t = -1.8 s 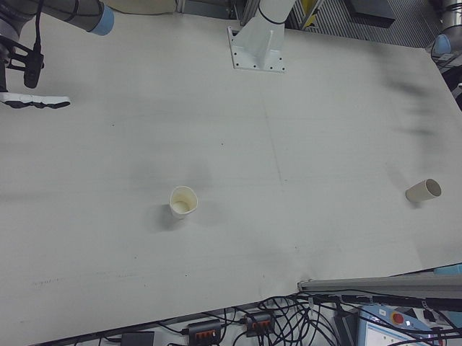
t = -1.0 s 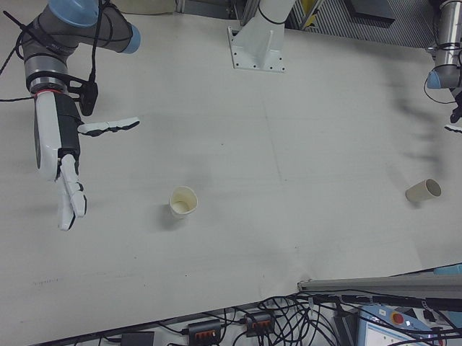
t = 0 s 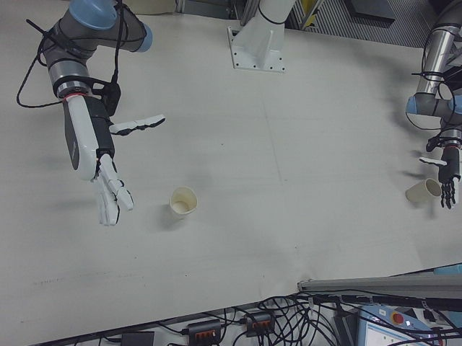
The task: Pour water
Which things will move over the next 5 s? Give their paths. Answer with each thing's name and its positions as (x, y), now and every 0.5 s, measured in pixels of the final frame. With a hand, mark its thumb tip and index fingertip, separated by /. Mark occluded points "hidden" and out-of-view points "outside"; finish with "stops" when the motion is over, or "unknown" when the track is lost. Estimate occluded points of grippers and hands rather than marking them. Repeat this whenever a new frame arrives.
beige paper cup: (423, 190) (423, 190) (423, 190) (424, 190) (425, 189) (427, 187) (428, 185) (429, 183) stops
left robot hand: (165, 118)/(131, 209) (166, 119)/(136, 209) (168, 120)/(141, 208) (169, 120)/(141, 209) (172, 121)/(145, 209) (175, 123)/(152, 209) (178, 132)/(156, 214) (179, 150)/(155, 226) (181, 167)/(155, 237) (184, 174)/(159, 240) (189, 174)/(167, 238)
right robot hand: (419, 159)/(454, 205) (416, 165)/(449, 211) (413, 171)/(444, 215) (415, 179)/(431, 204) (416, 181)/(428, 199) (418, 179)/(430, 197) (419, 178)/(431, 195) (420, 176)/(432, 193) stops

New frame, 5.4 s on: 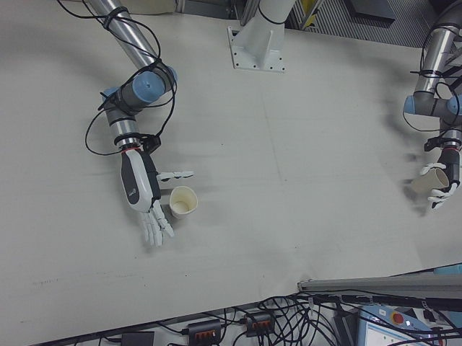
white paper cup: (183, 203) (184, 198) (186, 194) (184, 191) (177, 192) (177, 191) (178, 190) (189, 186) (203, 181) (218, 176) (246, 162)
beige paper cup: (430, 181) (430, 181) (430, 181) (430, 181) (430, 181) (430, 181) (430, 181) (415, 179) (395, 177) (376, 175) (359, 170)
left robot hand: (193, 174)/(173, 236) (197, 174)/(180, 223) (201, 175)/(187, 210) (200, 174)/(188, 209) (193, 171)/(176, 230) (192, 174)/(178, 220) (191, 178)/(182, 207) (200, 174)/(195, 201) (214, 168)/(210, 196) (227, 162)/(226, 192) (249, 148)/(258, 180)
right robot hand: (420, 174)/(432, 191) (420, 174)/(432, 191) (420, 174)/(432, 191) (420, 174)/(432, 191) (420, 174)/(432, 191) (420, 174)/(432, 191) (421, 174)/(432, 191) (406, 171)/(416, 189) (387, 168)/(394, 187) (368, 165)/(373, 184) (351, 160)/(354, 179)

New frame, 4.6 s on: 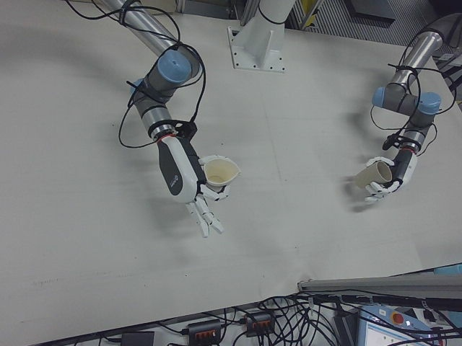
white paper cup: (219, 175) (250, 160) (272, 151) (291, 144) (306, 137) (297, 134) (289, 130) (258, 135) (205, 147) (133, 179) (62, 217)
beige paper cup: (373, 175) (357, 170) (347, 163) (339, 156) (333, 150) (331, 147) (330, 145) (352, 153) (396, 169) (417, 175) (422, 174)
left robot hand: (228, 161)/(228, 191) (252, 146)/(262, 178) (275, 136)/(290, 163) (298, 127)/(316, 146) (316, 118)/(336, 132) (308, 115)/(328, 129) (300, 111)/(321, 127) (267, 117)/(283, 139) (213, 130)/(217, 163) (185, 143)/(178, 180) (177, 154)/(160, 190)
right robot hand: (366, 165)/(370, 184) (349, 160)/(352, 178) (341, 153)/(340, 174) (334, 145)/(331, 170) (328, 139)/(323, 166) (326, 137)/(321, 164) (324, 135)/(319, 161) (345, 143)/(343, 167) (387, 160)/(391, 179) (408, 167)/(414, 184) (414, 166)/(420, 183)

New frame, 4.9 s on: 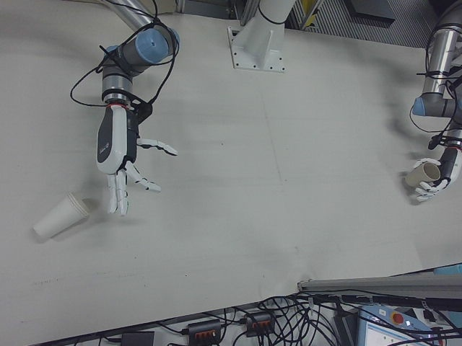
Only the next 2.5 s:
right robot hand: (414, 167)/(420, 183) (413, 165)/(420, 183) (413, 163)/(421, 182) (418, 161)/(427, 182) (435, 158)/(444, 184) (453, 155)/(461, 186)

